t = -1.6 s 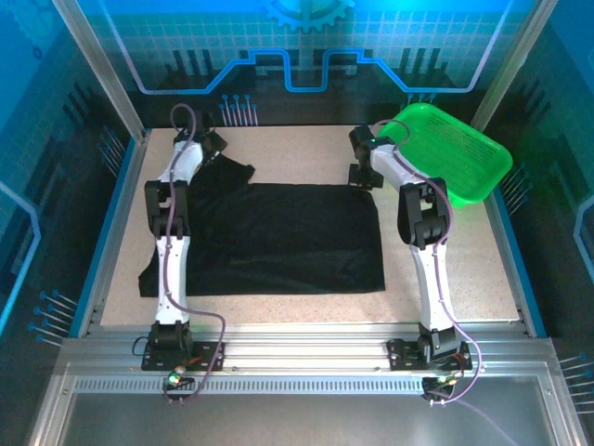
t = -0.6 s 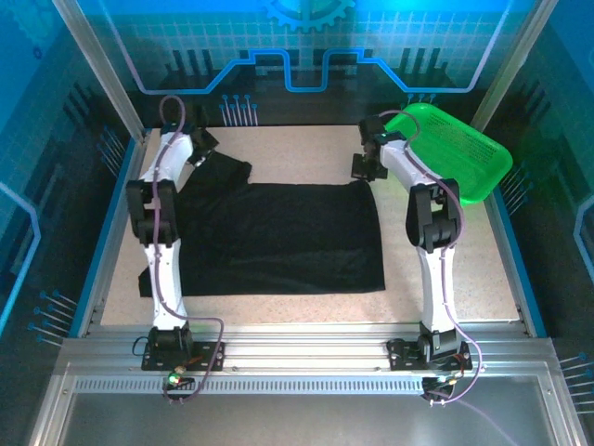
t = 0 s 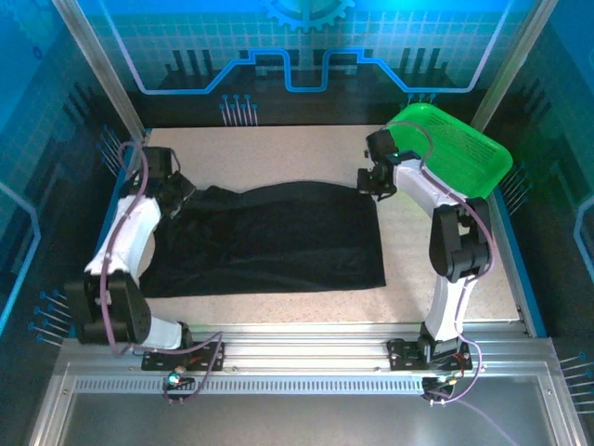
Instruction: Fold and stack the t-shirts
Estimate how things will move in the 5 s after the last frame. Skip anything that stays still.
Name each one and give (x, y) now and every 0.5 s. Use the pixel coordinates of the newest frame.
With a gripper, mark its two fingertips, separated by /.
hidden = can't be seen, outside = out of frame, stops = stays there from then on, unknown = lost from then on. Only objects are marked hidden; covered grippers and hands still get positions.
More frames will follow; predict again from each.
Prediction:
black t-shirt: (265, 239) (265, 248) (265, 255) (265, 256) (265, 256) (266, 257) (270, 258) (290, 251) (298, 243) (304, 236) (304, 236)
robot's left gripper: (184, 196)/(184, 195) (168, 242)/(168, 241) (163, 259)/(163, 259) (161, 272)/(167, 265) (186, 236)/(191, 230) (231, 243)/(234, 241) (238, 226)/(240, 225) (269, 235)/(271, 233) (266, 210)/(277, 203) (252, 222)/(263, 219) (260, 231)/(260, 231)
robot's right gripper: (366, 189)/(367, 189) (374, 218)/(374, 218) (377, 223)/(377, 223) (375, 234)/(389, 236) (361, 224)/(365, 225) (371, 248)/(373, 248) (345, 237)/(349, 237) (368, 225)/(371, 226) (371, 204)/(380, 206) (340, 208)/(353, 210) (340, 206)/(353, 209)

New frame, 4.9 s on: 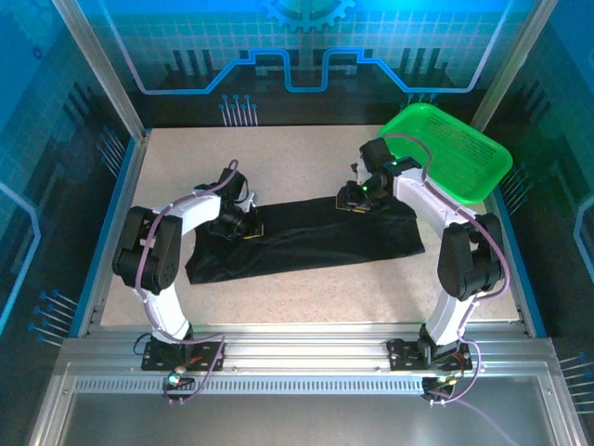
robot's left gripper: (258, 235)/(260, 234) (267, 246)/(268, 245) (279, 267)/(285, 261) (246, 230)/(250, 226) (250, 264)/(254, 261) (252, 275)/(259, 271) (197, 216)/(204, 205) (197, 214)/(202, 208) (192, 214)/(192, 214) (200, 222)/(206, 213) (216, 252)/(222, 244)
robot's right gripper: (340, 206)/(353, 209) (341, 211)/(354, 213) (342, 215)/(354, 218) (339, 216)/(350, 218) (337, 217)/(349, 219) (335, 215)/(347, 218) (348, 213)/(359, 216) (359, 219)/(371, 222) (361, 220)/(372, 223) (352, 219)/(365, 220) (349, 219)/(362, 220)

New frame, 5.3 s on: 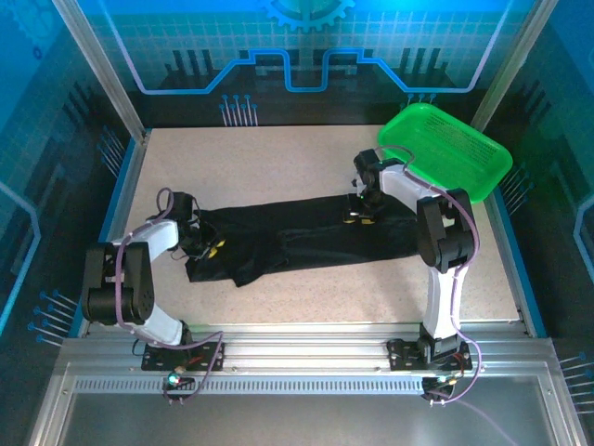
black t-shirt: (303, 237) (303, 237) (303, 236) (303, 235) (303, 235) (304, 232) (308, 222) (318, 217) stops
robot's left gripper: (217, 249)/(221, 244) (217, 243)/(220, 239) (214, 231)/(214, 231) (212, 221)/(213, 221) (199, 227)/(208, 220) (237, 240)/(242, 233) (246, 195)/(250, 189) (301, 153)/(305, 146) (288, 149)/(293, 139) (270, 281)/(280, 273) (281, 303)/(293, 297)
robot's right gripper: (349, 221)/(362, 222) (349, 222)/(362, 223) (354, 225)/(366, 226) (355, 225)/(367, 226) (362, 212)/(374, 213) (382, 210)/(392, 210) (377, 239)/(388, 239) (333, 266)/(343, 267) (346, 245)/(362, 249) (359, 291)/(376, 291) (360, 291)/(362, 291)

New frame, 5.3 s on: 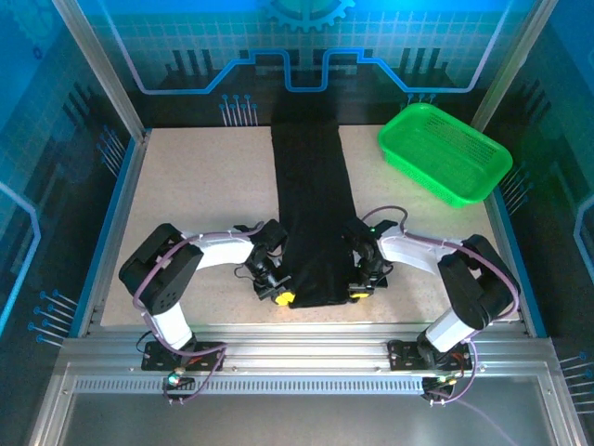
black t-shirt: (317, 217) (315, 219) (315, 201) (315, 186) (314, 185) (314, 184) (312, 175) (307, 169) (307, 216) (307, 219) (306, 210)
robot's left gripper: (289, 302)/(291, 302) (283, 298)/(284, 298) (288, 222)/(288, 221) (287, 191)/(287, 191) (277, 197)/(285, 185) (276, 249)/(282, 234) (284, 228)/(285, 228) (276, 181)/(276, 181) (271, 281)/(271, 281) (267, 239)/(267, 239) (274, 168)/(276, 161)
robot's right gripper: (356, 295)/(357, 295) (354, 300)/(354, 300) (347, 225)/(348, 225) (341, 189)/(342, 190) (337, 185)/(354, 190) (347, 231)/(363, 240) (346, 225)/(346, 225) (345, 188)/(345, 189) (348, 277)/(348, 278) (346, 243)/(346, 243) (332, 168)/(342, 176)

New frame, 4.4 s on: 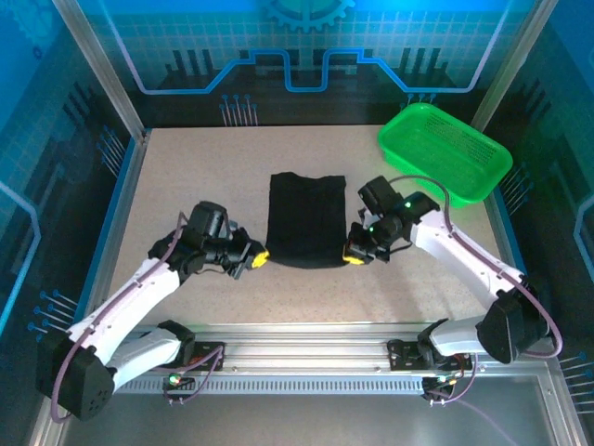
black t-shirt: (307, 220) (306, 212) (305, 204) (304, 195) (292, 186) (260, 174) (200, 157) (188, 156) stops
robot's left gripper: (267, 256)/(267, 255) (275, 176)/(276, 175) (268, 189)/(275, 173) (303, 234)/(309, 213) (316, 221)/(317, 212) (271, 196)/(271, 195) (203, 174)/(203, 174) (195, 180)/(204, 155) (189, 201)/(214, 178) (170, 243)/(204, 237) (169, 220)/(201, 211)
robot's right gripper: (347, 259)/(348, 259) (341, 184)/(342, 185) (339, 175)/(355, 184) (346, 220)/(363, 231) (353, 217)/(369, 227) (357, 217)/(373, 227) (356, 214)/(371, 225) (350, 198)/(374, 213) (387, 194)/(420, 202) (395, 232)/(428, 232) (396, 205)/(427, 206)

